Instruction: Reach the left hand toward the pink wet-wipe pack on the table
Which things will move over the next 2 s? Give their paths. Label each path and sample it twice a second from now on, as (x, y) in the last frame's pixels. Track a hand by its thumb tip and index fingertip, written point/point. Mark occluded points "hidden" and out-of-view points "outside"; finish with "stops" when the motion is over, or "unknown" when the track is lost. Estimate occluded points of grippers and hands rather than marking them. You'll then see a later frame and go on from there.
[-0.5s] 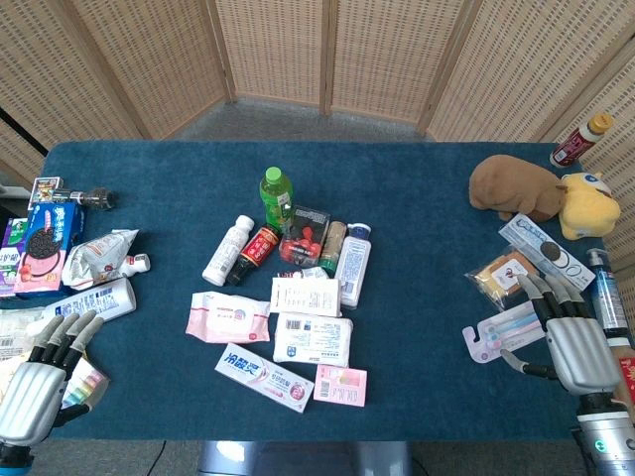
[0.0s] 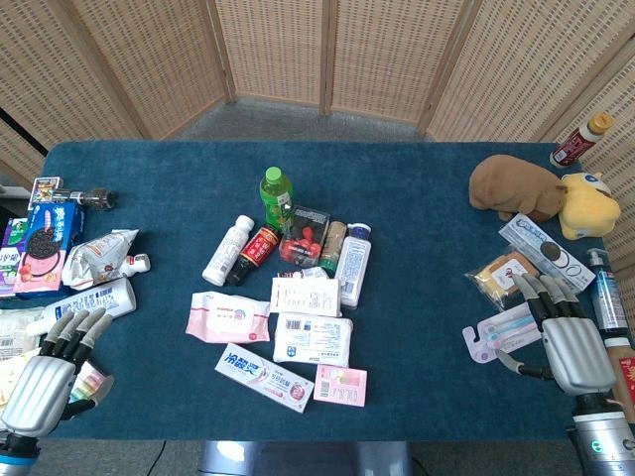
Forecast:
left hand: (112, 377)/(111, 316) (135, 361)/(147, 303) (199, 339)/(222, 289) (216, 346)/(237, 295) (226, 336)/(246, 293)
right hand: (496, 350)/(514, 275) (494, 352)/(513, 276) (515, 354)/(541, 278) (522, 355)/(548, 277) (526, 359)/(555, 280)

